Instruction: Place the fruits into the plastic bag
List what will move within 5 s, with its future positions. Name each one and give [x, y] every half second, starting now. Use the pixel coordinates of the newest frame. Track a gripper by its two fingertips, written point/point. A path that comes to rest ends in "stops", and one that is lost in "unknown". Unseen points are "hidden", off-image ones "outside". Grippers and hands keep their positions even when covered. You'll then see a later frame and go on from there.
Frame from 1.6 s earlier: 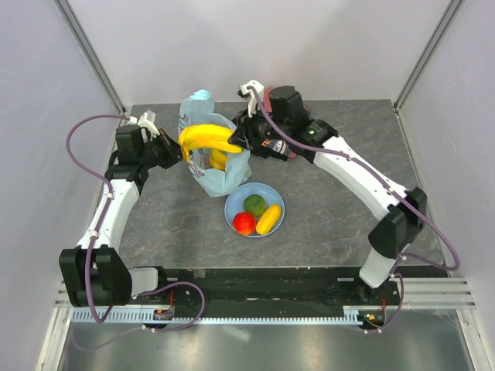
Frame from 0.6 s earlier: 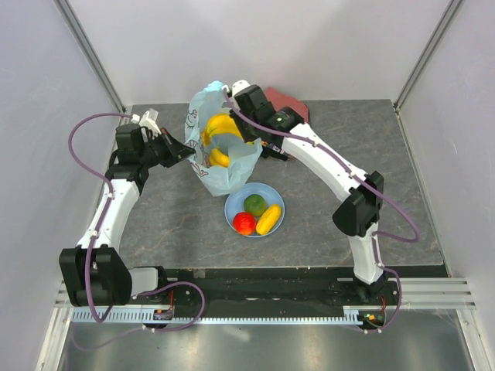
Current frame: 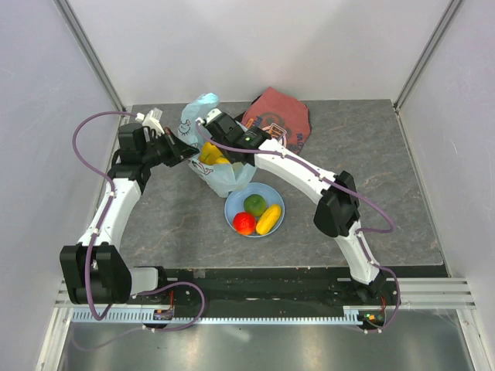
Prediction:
robot's right gripper: [234, 153]/[238, 149] [239, 152]/[243, 149] [232, 159]/[243, 150] [222, 154]/[233, 147] [222, 156]/[231, 146] [260, 200]/[269, 189] [253, 204]/[262, 194] [249, 209]/[259, 196] [248, 209]/[260, 194] [247, 207]/[258, 192] [249, 204]/[256, 194]

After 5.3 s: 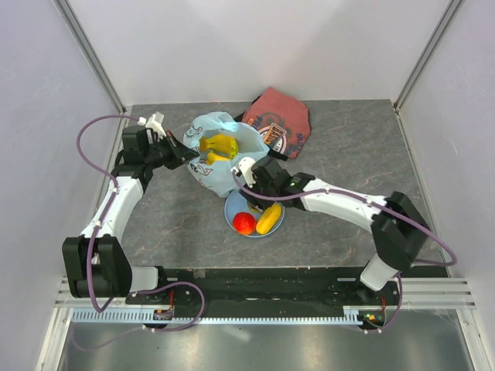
round green fruit: [258, 202] [292, 178] [255, 129] [232, 156] [229, 143] [230, 157] [229, 161] hidden hidden hidden hidden
robot's right gripper: [253, 205]/[262, 193] [286, 178]/[299, 172] [256, 128]/[268, 124] [229, 156]/[239, 151] [225, 140]/[237, 136] [221, 165]/[232, 159] [221, 169]/[236, 158] [216, 164]/[230, 154] [215, 146]/[229, 135] [250, 166]/[267, 155] [264, 171]/[281, 171]

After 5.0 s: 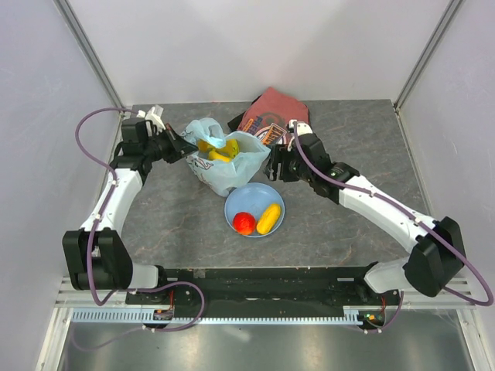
oblong yellow fruit: [268, 219] [268, 219] [265, 219] [265, 218] [266, 212] [273, 182] [241, 152] [229, 140] [223, 151] [220, 157] [220, 158]
robot's right gripper: [265, 170]/[282, 169] [263, 196]/[278, 204] [265, 206]/[280, 215] [263, 206]/[275, 213] [266, 201]/[277, 208] [276, 165]/[286, 171] [242, 141]/[250, 144] [232, 124]/[241, 127] [219, 150]/[229, 152] [211, 157]/[222, 158] [212, 157]/[225, 157]

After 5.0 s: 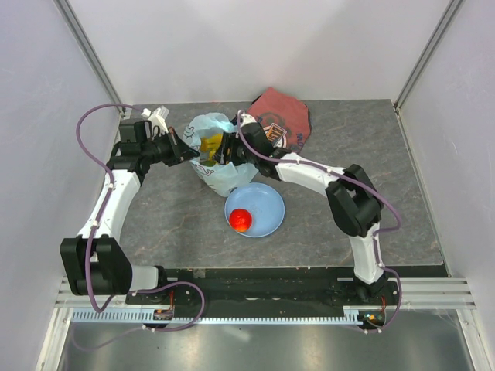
round red fruit: [241, 220] [241, 220] [241, 220] [241, 220] [241, 219] [241, 219] [241, 218] [256, 207] [246, 168] [226, 139] [218, 147]
robot's right gripper: [213, 157]/[226, 157] [225, 144]/[238, 143] [244, 164]/[259, 158] [240, 215]/[253, 202] [230, 223]/[243, 208] [229, 222]/[243, 207] [230, 219]/[242, 207] [246, 206]/[261, 196] [257, 157]/[272, 155] [219, 135]/[233, 133] [209, 146]/[225, 143]

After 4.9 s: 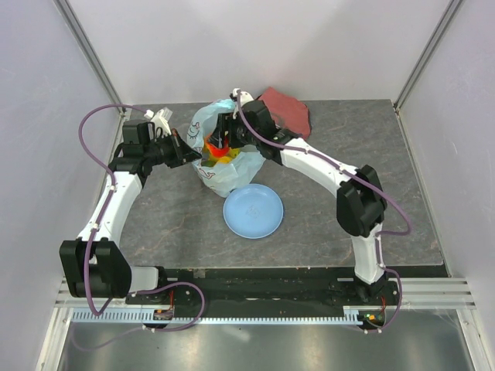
light blue plastic bag: [225, 149] [223, 151] [222, 152] [222, 153] [222, 154] [223, 156] [224, 156] [223, 128] [223, 146] stops
round red fruit: [218, 145] [219, 153] [220, 156] [221, 159] [223, 164] [223, 165] [224, 165] hidden [210, 141] [216, 136] [218, 139]
robot's left gripper: [201, 156]/[201, 156] [201, 156]/[201, 156] [201, 156]/[201, 156] [202, 157]/[202, 157] [202, 157]/[202, 157] [202, 157]/[202, 157] [205, 158]/[205, 158] [198, 141]/[198, 141] [182, 132]/[201, 130] [212, 102]/[234, 112] [213, 88]/[238, 101]
robot's right gripper: [209, 141]/[224, 138] [211, 157]/[226, 153] [210, 153]/[227, 148] [206, 158]/[224, 153] [207, 155]/[228, 148] [219, 162]/[240, 157] [226, 180]/[226, 180] [214, 109]/[214, 109] [233, 137]/[233, 137] [238, 133]/[238, 133] [241, 133]/[241, 133]

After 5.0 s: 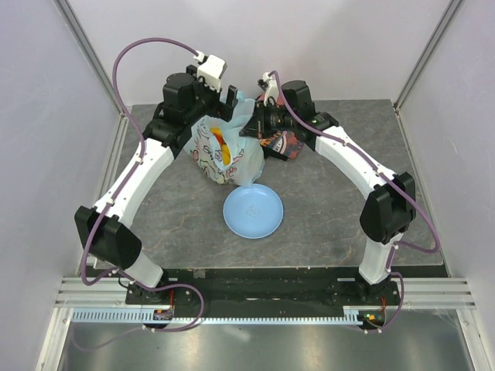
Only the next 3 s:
light blue plastic bag: [225, 145] [224, 136] [209, 151] [203, 161] stops
robot's left gripper: [212, 87]/[237, 100] [209, 89]/[209, 89] [161, 72]/[161, 72] [158, 121]/[161, 120] [150, 120]/[174, 116] [116, 141]/[143, 126] [108, 157]/[134, 140]
robot's right gripper: [241, 134]/[241, 134] [234, 110]/[234, 110] [232, 80]/[232, 80] [237, 125]/[239, 125] [233, 112]/[251, 107] [283, 122]/[307, 120] [309, 132]/[337, 132]

